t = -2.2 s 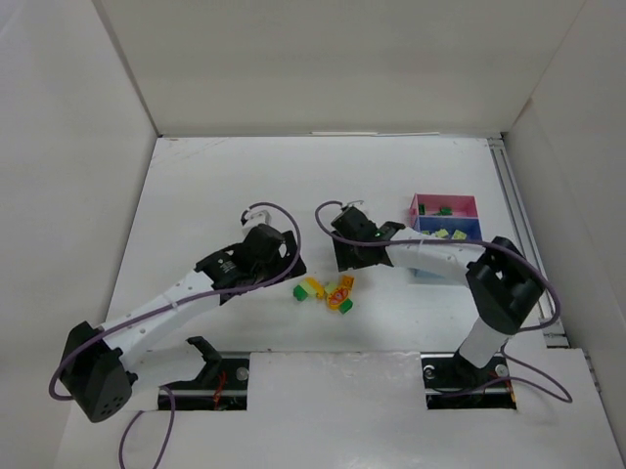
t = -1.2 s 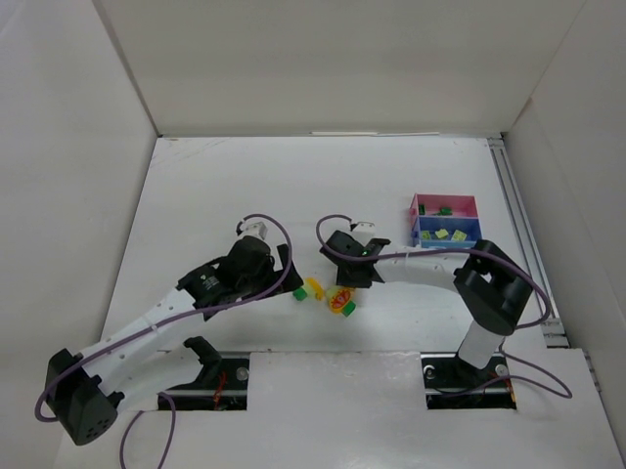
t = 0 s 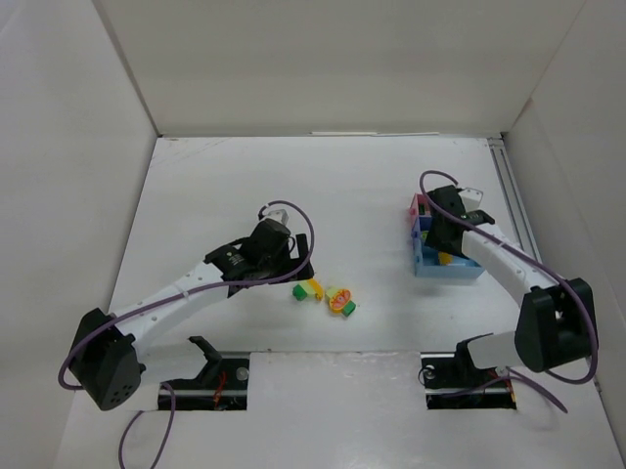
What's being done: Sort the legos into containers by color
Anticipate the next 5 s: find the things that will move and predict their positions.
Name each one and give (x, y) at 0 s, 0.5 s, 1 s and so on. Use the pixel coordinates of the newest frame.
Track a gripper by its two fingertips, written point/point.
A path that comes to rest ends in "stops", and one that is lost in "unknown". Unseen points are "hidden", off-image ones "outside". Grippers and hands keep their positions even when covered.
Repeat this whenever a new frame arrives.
round orange piece with red pattern: (339, 300) hidden hidden hidden hidden hidden (331, 284) (331, 282) (331, 275) (326, 272) (345, 280)
lime green brick: (332, 291) hidden hidden hidden hidden hidden (324, 269) (325, 268) (327, 260) (320, 259) (295, 238)
robot's left gripper: (278, 276)/(312, 272) (278, 274)/(312, 270) (268, 267)/(302, 262) (265, 270)/(298, 263) (265, 271)/(299, 265) (280, 270)/(312, 268) (313, 266)/(332, 276) (310, 263)/(329, 271) (314, 261)/(333, 268) (316, 263)/(323, 264) (294, 244)/(302, 245)
robot's right gripper: (440, 245)/(462, 252) (418, 237)/(445, 237) (337, 299)/(352, 277) (332, 314)/(346, 289) (334, 306)/(347, 288) (329, 293)/(341, 271) (323, 291)/(329, 264) (328, 286)/(334, 258) (326, 283)/(332, 255) (322, 280)/(327, 252) (341, 290)/(350, 265)

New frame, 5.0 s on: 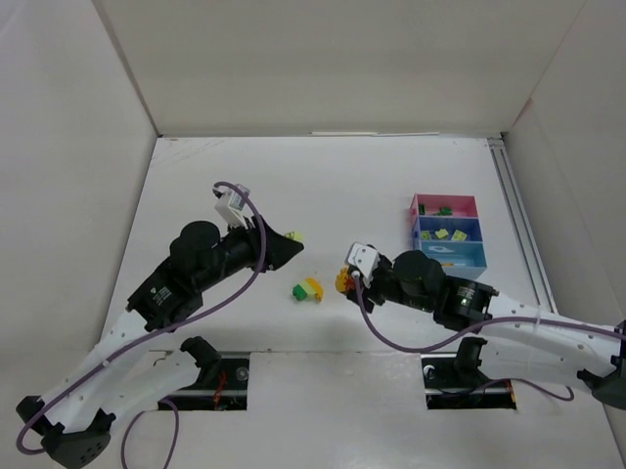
lime green brick: (294, 237) (298, 234) (291, 232) (291, 232) (297, 229) (310, 223) (311, 227) (309, 227) (308, 226) (309, 220) (312, 211)
robot's left gripper: (294, 243)/(302, 244) (295, 240)/(304, 240) (286, 237)/(296, 236) (284, 238)/(294, 237) (291, 235)/(301, 233) (314, 233)/(317, 231) (312, 233)/(314, 234) (312, 233)/(314, 234) (310, 232)/(313, 233) (307, 230)/(312, 233) (281, 222)/(302, 218)
robot's right gripper: (341, 290)/(351, 265) (345, 284)/(360, 266) (346, 286)/(362, 270) (345, 287)/(361, 271) (341, 273)/(360, 253) (351, 251)/(370, 217) (318, 249)/(331, 211) (306, 245)/(317, 205) (301, 239)/(308, 210) (300, 233)/(303, 217) (334, 202)/(342, 191)

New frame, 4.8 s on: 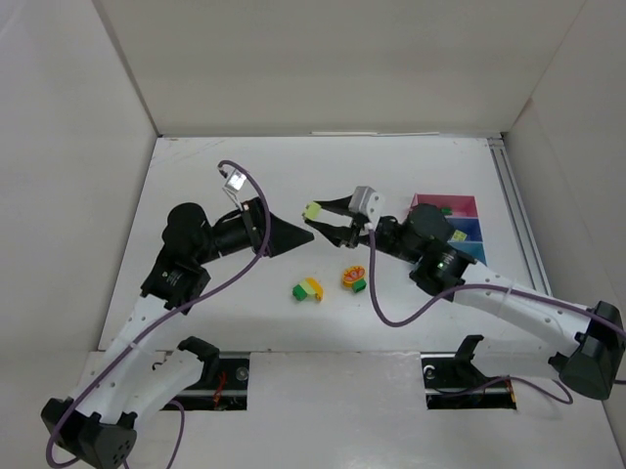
lime green brick: (312, 211) hidden hidden hidden hidden hidden hidden hidden hidden hidden (438, 232)
robot's left gripper: (301, 231)/(312, 233) (253, 224)/(283, 212) (256, 218)/(288, 206) (256, 213)/(289, 202) (262, 198)/(295, 188) (267, 196)/(300, 187) (274, 196)/(305, 188) (275, 197)/(306, 189) (275, 197)/(306, 189) (275, 200)/(306, 192) (278, 202)/(308, 195)
robot's right gripper: (305, 217)/(311, 202) (405, 191)/(417, 187) (443, 204)/(455, 204) (442, 195)/(454, 194) (448, 196)/(460, 196) (452, 210)/(464, 210) (457, 227)/(469, 227) (457, 232)/(469, 232) (457, 231)/(470, 232) (453, 232)/(466, 232) (445, 226)/(465, 227)

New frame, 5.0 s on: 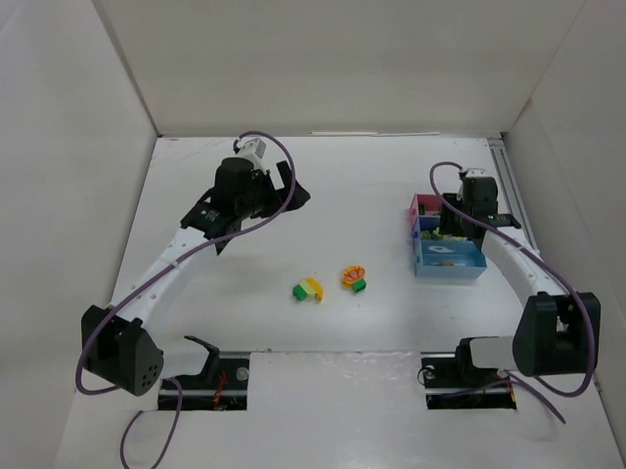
round orange piece with red pattern: (353, 277) (353, 277) (353, 277) hidden hidden (336, 239) (330, 239) (325, 236) (319, 230) (305, 222) (296, 215)
dark green brick: (359, 285) (359, 285) hidden hidden hidden hidden hidden hidden (335, 241) hidden hidden
robot's left gripper: (278, 202)/(308, 195) (275, 212)/(306, 205) (267, 226)/(297, 217) (266, 229)/(296, 220) (268, 231)/(298, 221) (297, 231)/(321, 228) (314, 232)/(332, 234) (325, 232)/(332, 233) (311, 220)/(318, 220) (298, 213)/(307, 213) (295, 211)/(304, 210)
robot's right gripper: (445, 226)/(465, 227) (381, 240)/(401, 230) (349, 286)/(366, 271) (354, 295)/(371, 281) (353, 284)/(363, 277) (347, 261)/(355, 251) (333, 254)/(338, 242) (328, 249)/(334, 238) (342, 246)/(349, 236) (397, 229)/(407, 224) (443, 231)/(455, 232)

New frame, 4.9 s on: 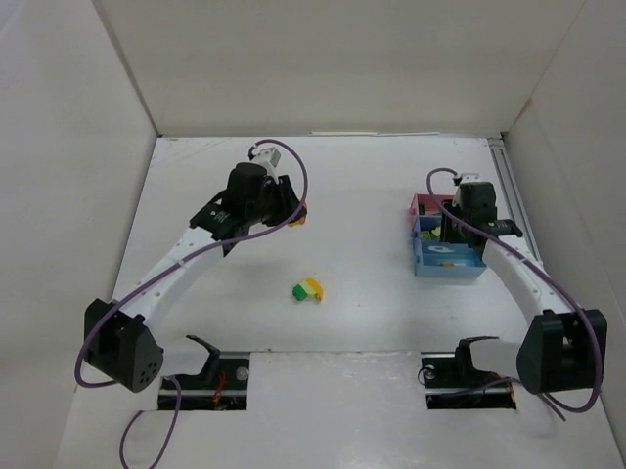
round orange piece with red pattern: (296, 215) (295, 213) (294, 211) (294, 211) (298, 208) (319, 212) (360, 223) (418, 228) hidden hidden (437, 258)
robot's left gripper: (295, 212)/(304, 211) (295, 210)/(304, 209) (294, 208)/(304, 207) (294, 208)/(303, 207) (294, 207)/(303, 206) (319, 210)/(326, 211) (362, 220)/(368, 223) (421, 222)/(428, 229) (438, 237)/(444, 244) (446, 236)/(451, 243) (442, 237)/(454, 255)
robot's right gripper: (443, 233)/(455, 233) (443, 202)/(455, 203) (440, 203)/(452, 203) (436, 202)/(458, 203) (433, 198)/(458, 198) (372, 219)/(390, 198) (403, 198)/(434, 184) (486, 206)/(524, 221) (495, 212)/(532, 230) stops

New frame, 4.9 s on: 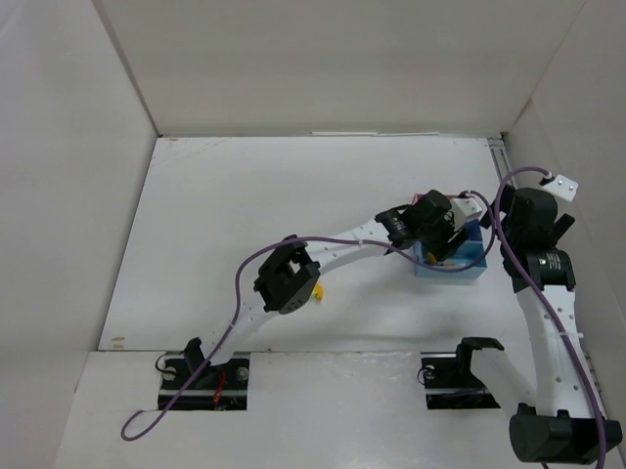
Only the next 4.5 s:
green, lime and orange brick stack: (308, 289) (308, 289) (308, 289) (308, 289) (308, 289) (308, 289) (309, 287) (309, 261) (311, 248) (312, 248)
robot's left gripper: (443, 237)/(454, 253) (437, 238)/(451, 261) (366, 221)/(393, 244) (253, 244)/(287, 233) (246, 258)/(280, 244) (247, 265)/(280, 251) (246, 264)/(280, 250) (261, 272)/(292, 263) (290, 256)/(312, 256) (295, 254)/(314, 255)
robot's right gripper: (497, 214)/(534, 233) (499, 214)/(536, 233) (493, 212)/(532, 228) (356, 256)/(381, 231) (323, 298)/(334, 266) (313, 307)/(322, 276) (307, 297)/(314, 275) (310, 277)/(317, 264) (309, 258)/(319, 246) (310, 257)/(320, 245)

